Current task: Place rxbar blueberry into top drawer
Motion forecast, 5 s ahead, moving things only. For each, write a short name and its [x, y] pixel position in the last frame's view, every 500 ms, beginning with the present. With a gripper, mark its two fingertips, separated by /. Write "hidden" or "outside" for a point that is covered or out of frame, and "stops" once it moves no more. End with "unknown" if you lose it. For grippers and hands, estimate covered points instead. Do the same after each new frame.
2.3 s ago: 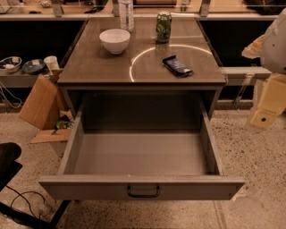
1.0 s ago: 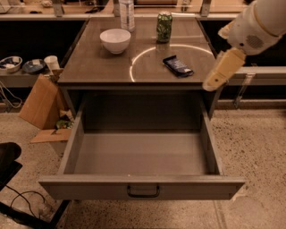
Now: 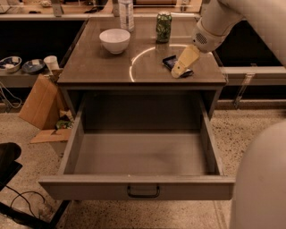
dark blue snack bar: [177, 67] [177, 67] [177, 67] [177, 67] [177, 67] [177, 67] [177, 67] [177, 67] [183, 63] [187, 57] [198, 49]
robot gripper: [174, 76]/[195, 47] [171, 74]/[197, 51] [169, 72]/[200, 55] [166, 73]/[201, 59] [166, 76]/[201, 62] [168, 75]/[198, 62] [169, 74]/[197, 63] [169, 74]/[197, 63] [181, 68]/[187, 63] [185, 62]/[190, 58] [196, 55]/[202, 50]

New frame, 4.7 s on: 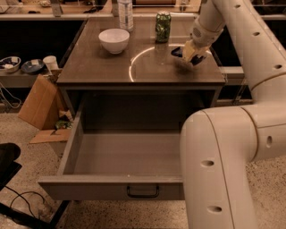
dark blue snack bar: [188, 55] [203, 51] [218, 58] [221, 63] [213, 65] [203, 71] [203, 76] [189, 90] [160, 115] [139, 133] [133, 141]
robot gripper: [186, 60]/[191, 56] [202, 57]/[206, 51] [218, 64]/[221, 56] [222, 72]/[225, 62] [213, 76]/[216, 66] [201, 82]/[205, 72] [201, 87]/[205, 77] [187, 100]/[191, 91] [160, 124]/[164, 116] [141, 141]/[144, 134] [135, 148]/[138, 141]

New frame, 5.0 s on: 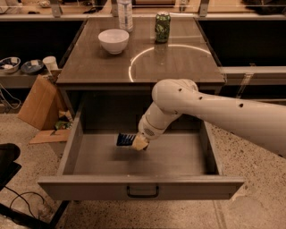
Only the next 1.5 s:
dark blue snack bar: [133, 141] [133, 151] [135, 157] [135, 158]
robot gripper: [135, 148]/[138, 141] [131, 154]/[141, 141] [129, 159]/[147, 138] [128, 163]/[149, 136]

